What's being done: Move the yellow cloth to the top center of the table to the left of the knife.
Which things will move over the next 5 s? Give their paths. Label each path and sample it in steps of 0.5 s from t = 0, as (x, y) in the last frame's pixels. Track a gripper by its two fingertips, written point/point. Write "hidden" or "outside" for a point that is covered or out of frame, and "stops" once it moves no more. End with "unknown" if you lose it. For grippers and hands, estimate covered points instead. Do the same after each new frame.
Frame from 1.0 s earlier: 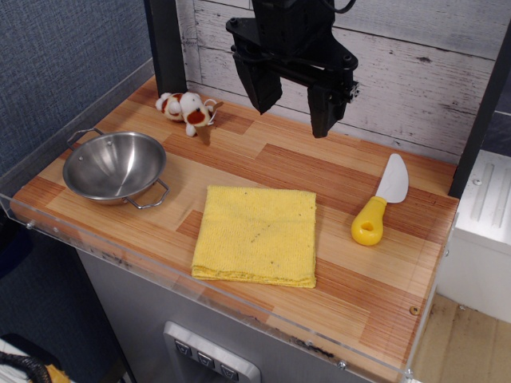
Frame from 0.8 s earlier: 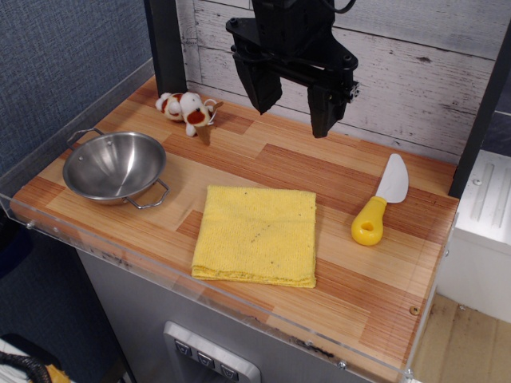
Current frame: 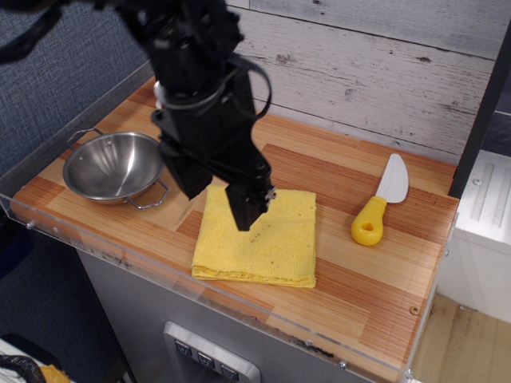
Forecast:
yellow cloth: (257, 236) (257, 236) (257, 236) (260, 233) (275, 216) (290, 180) (300, 145) (300, 144) (294, 156) stops
black robot gripper: (191, 198)/(244, 230) (202, 219)/(254, 249) (228, 227)/(277, 258) (236, 237)/(283, 265) (252, 221)/(299, 245) (268, 184)/(313, 203) (279, 148)/(323, 164) (279, 146)/(322, 161) (273, 144)/(322, 159) (290, 73)/(343, 87) (290, 45)/(347, 57)

